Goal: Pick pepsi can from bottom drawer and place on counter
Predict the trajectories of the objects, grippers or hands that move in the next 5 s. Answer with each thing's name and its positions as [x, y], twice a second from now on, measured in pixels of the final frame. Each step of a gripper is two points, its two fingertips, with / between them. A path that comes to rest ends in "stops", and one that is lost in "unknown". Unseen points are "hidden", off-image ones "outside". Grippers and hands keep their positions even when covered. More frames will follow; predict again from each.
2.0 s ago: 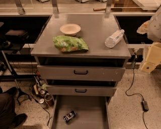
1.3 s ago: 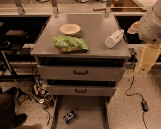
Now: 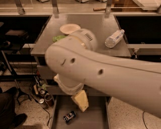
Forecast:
robot gripper with yellow fingers: [54, 78]/[84, 111] [45, 89]/[72, 114] [43, 94]/[69, 115] [45, 95]/[69, 115] [47, 96]/[70, 116] [50, 99]/[70, 118] [54, 102]/[71, 120] [54, 102]/[69, 120] [56, 101]/[69, 120] [58, 102]/[70, 120] [61, 104]/[71, 123]

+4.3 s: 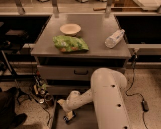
blue pepsi can: [70, 117] [70, 117] [70, 117] [70, 117] [70, 117] [70, 116] [73, 117] [77, 119] [80, 118] [80, 114] [80, 110]
robot gripper with yellow fingers: [58, 101]/[69, 119] [60, 104]/[71, 122] [62, 106]/[72, 125] [65, 109]/[72, 126] [67, 112]/[71, 122] [68, 112]/[72, 121] [71, 113]/[75, 122] [76, 114]/[80, 124] [78, 112]/[83, 122] [78, 108]/[83, 119] [78, 105]/[83, 115]

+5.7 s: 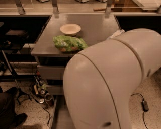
robot gripper with yellow fingers: [80, 97]/[85, 108] [84, 92]/[89, 103] [90, 87]/[95, 98] [97, 82]/[102, 93] [103, 78]/[108, 88] [108, 74]/[113, 84] [110, 71]/[116, 80] [110, 69]/[117, 79] [111, 68]/[117, 78] [112, 67]/[118, 76] [114, 65]/[121, 74]

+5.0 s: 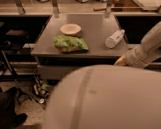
blue pepsi can: hidden [121, 68] [121, 66] [118, 63] [113, 61] [113, 59] [111, 53] [107, 46] [104, 42] [102, 40] [98, 34]
robot gripper with yellow fingers: [114, 65]/[121, 74] [115, 63]/[123, 71] [116, 63]/[123, 69] [113, 60]/[119, 66] [109, 58]/[115, 64] [109, 55]/[115, 62] [109, 49]/[113, 58] [105, 40]/[110, 51] [103, 35]/[107, 48] [100, 32]/[105, 46] [97, 27]/[101, 41]

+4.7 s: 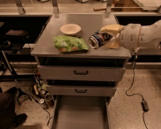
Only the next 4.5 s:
blue pepsi can: [101, 39] [97, 32] [94, 25] [96, 24] [100, 25] [97, 25] [94, 26] [92, 26] [94, 29] [96, 33]
robot gripper with yellow fingers: [99, 31]/[104, 45] [96, 25]/[100, 38] [93, 18]/[96, 31] [95, 17]/[98, 30] [100, 17]/[102, 31] [96, 18]/[99, 31] [93, 19]/[97, 32] [91, 19]/[95, 31] [93, 12]/[97, 35] [95, 6]/[100, 38]

